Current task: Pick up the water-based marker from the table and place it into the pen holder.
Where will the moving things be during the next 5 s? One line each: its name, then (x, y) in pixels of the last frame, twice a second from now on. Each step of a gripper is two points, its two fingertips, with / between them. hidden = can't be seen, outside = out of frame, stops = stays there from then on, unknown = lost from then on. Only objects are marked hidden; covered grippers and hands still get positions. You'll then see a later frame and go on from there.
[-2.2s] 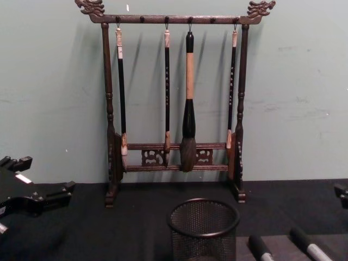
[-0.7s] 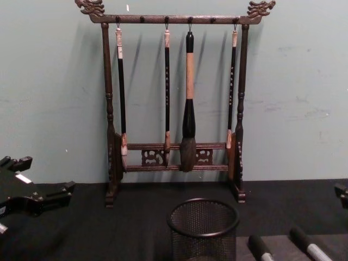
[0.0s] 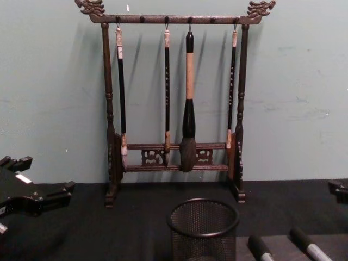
silver marker with black cap: (324, 258) (324, 258) (324, 258) (324, 258) (324, 258) (323, 258) (323, 258) (321, 253) (316, 213) (286, 155) (237, 147)
robot's right gripper: (335, 186)/outside (314, 199)/outside (298, 222)/(334, 208) (293, 237)/(329, 222) (290, 249)/(326, 234) (290, 253)/(325, 237) (294, 250)/(320, 239) (304, 246)/(313, 242) (299, 207)/(308, 203) (265, 129)/(274, 127) (213, 126)/(221, 124)

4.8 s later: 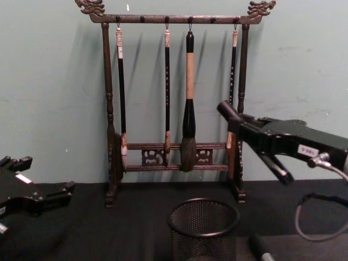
silver marker with black cap: (255, 142) (210, 153) (197, 169) (191, 180) (189, 195) (189, 220) (192, 231) (194, 229) stops
robot's right gripper: (234, 123)/(242, 121) (191, 134)/(198, 131) (169, 153)/(177, 150) (166, 164)/(174, 161) (167, 166)/(175, 162) (159, 168)/(180, 159) (154, 171)/(186, 157) (178, 153)/(210, 141) (221, 157)/(254, 145) (241, 194)/(275, 179) (246, 235)/(280, 217)

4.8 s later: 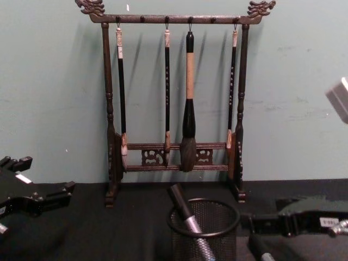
silver marker with black cap: (271, 260) (271, 260) (271, 260) (271, 260) (271, 260) (271, 260) (272, 248) (276, 207) (261, 166) (217, 152) (194, 164)
robot's right gripper: (245, 219)/(278, 202) (247, 248)/(281, 229) (246, 259)/(280, 241) outside/(279, 244) (248, 260)/(274, 246) (258, 256)/(267, 251) (253, 241)/(262, 237) (257, 189)/(266, 186) (246, 146)/(254, 145) (197, 128)/(206, 127) (167, 149)/(176, 148)

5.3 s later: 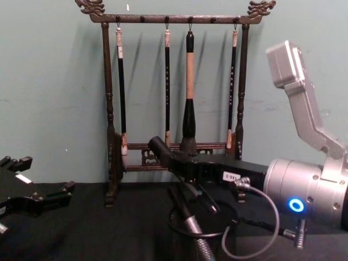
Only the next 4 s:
silver marker with black cap: (185, 176) (184, 178) (197, 221) stops
robot's right gripper: (164, 158)/(173, 156) (164, 162)/(173, 161) (154, 163)/(179, 158) (150, 163)/(185, 157) (197, 131)/(232, 128) (272, 146)/(308, 141) (293, 181)/(331, 172) (290, 193)/(328, 184) (290, 192)/(328, 183)

